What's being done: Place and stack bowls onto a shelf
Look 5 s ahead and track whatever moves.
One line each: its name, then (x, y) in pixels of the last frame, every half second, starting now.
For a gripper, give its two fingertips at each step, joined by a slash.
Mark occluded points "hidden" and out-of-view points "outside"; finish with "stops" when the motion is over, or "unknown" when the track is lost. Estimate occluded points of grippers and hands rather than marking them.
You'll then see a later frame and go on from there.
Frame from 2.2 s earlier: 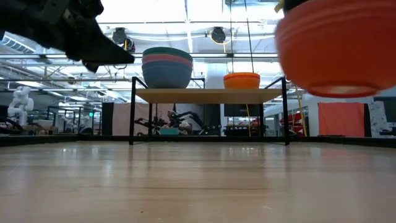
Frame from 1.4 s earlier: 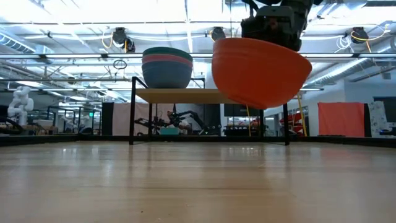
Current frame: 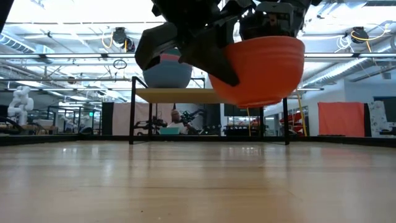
large red-orange bowl: (257, 71) (252, 65) (223, 40) (194, 17) (182, 25) (170, 33) (166, 42) (167, 44) (168, 46) stops
left gripper: (236, 84)/(239, 76) (233, 81)/(235, 74) (209, 50)/(210, 45) (189, 18)/(191, 14) (181, 26)/(183, 23) (173, 35)/(174, 33) (167, 45)/(169, 43) (168, 44)/(170, 42) (170, 39)/(169, 35) (173, 28)/(172, 26) (175, 35)/(173, 34)
right gripper: (260, 67)/(259, 71) (252, 55)/(250, 61) (243, 22)/(241, 33) (263, 25)/(259, 39) (266, 34)/(258, 47) (268, 39)/(258, 53) (268, 35)/(256, 49) (267, 32)/(256, 46) stops

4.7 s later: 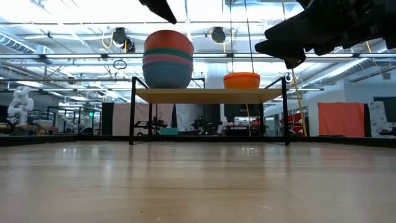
large red-orange bowl: (168, 47) (169, 48) (169, 49) (169, 55) (168, 58) stops
small lime green bowl: hidden hidden hidden hidden hidden hidden hidden hidden hidden (32, 104) (113, 78)
left gripper: (175, 23)/(173, 22) (174, 43)/(173, 42) (170, 38)/(169, 36) (168, 45)/(167, 42) (158, 35)/(156, 33) (93, 37)/(91, 36) outside outside outside (61, 102)/(56, 99) (123, 76)/(119, 74)
right gripper: (265, 33)/(255, 47) (265, 32)/(255, 46) (265, 32)/(255, 46) (265, 32)/(255, 46) (266, 34)/(255, 48) (266, 36)/(256, 50) (265, 36)/(255, 50) (263, 36)/(254, 50) (262, 36)/(254, 50) (252, 14)/(245, 30) (212, 8)/(211, 9)

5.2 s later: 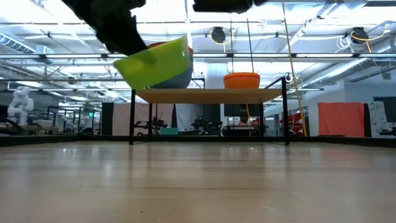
small lime green bowl: (154, 64) (161, 69) (162, 71) (167, 69) (174, 68) (182, 66) (191, 65) (204, 62) (219, 58) (235, 55) (239, 60)
left gripper: (153, 63)/(151, 61) (155, 72)/(153, 69) (157, 72)/(155, 69) (161, 66)/(164, 62) (164, 52)/(166, 52) (166, 34)/(165, 40) (168, 16)/(164, 28) (166, 17)/(161, 30) (160, 31)/(156, 42) (155, 44)/(151, 53) (150, 43)/(149, 52)
right gripper: (193, 7)/(195, 1) (171, 44)/(171, 34) (179, 61)/(176, 51) (184, 66)/(180, 57) (190, 66)/(186, 59) (195, 64)/(191, 58) (201, 61)/(197, 57) (209, 57)/(207, 54) (220, 52)/(218, 50) (231, 47)/(230, 45) (234, 54)/(233, 52)

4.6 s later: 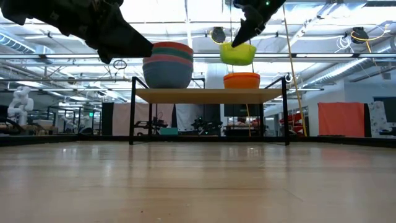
small lime green bowl: (238, 54) (239, 62) (241, 67) (242, 68) (242, 69) (242, 76) stops
left gripper: (153, 46)/(150, 55) (150, 42)/(148, 51) (147, 39)/(147, 49) (147, 39)/(147, 49) (147, 39)/(147, 49) (147, 39)/(147, 49) (148, 36)/(148, 46) (151, 33)/(151, 40) (154, 41)/(153, 45) (154, 47)/(152, 50) (132, 58)/(130, 61)
right gripper: (233, 46)/(232, 45) (234, 55)/(233, 54) (235, 61)/(233, 59) (235, 61)/(234, 59) (234, 62)/(233, 60) (232, 65)/(230, 63) (233, 47)/(230, 44) (236, 27)/(234, 24) (254, 39)/(252, 36) (272, 57)/(271, 54) (287, 66)/(286, 62)

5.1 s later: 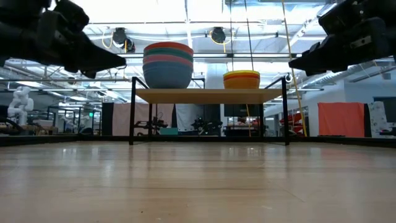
left gripper: (126, 61)/(125, 64) (113, 59)/(111, 63) (112, 60)/(110, 63) (111, 59)/(110, 62) (111, 58)/(109, 61) (109, 53)/(107, 57) (100, 36)/(100, 39) (95, 36)/(94, 39) (97, 49)/(96, 53) stops
right gripper: (290, 67)/(288, 63) (296, 72)/(295, 68) (303, 63)/(302, 59) (313, 55)/(312, 51) (321, 49)/(320, 44) (323, 45)/(322, 40) (322, 38)/(321, 34) stops

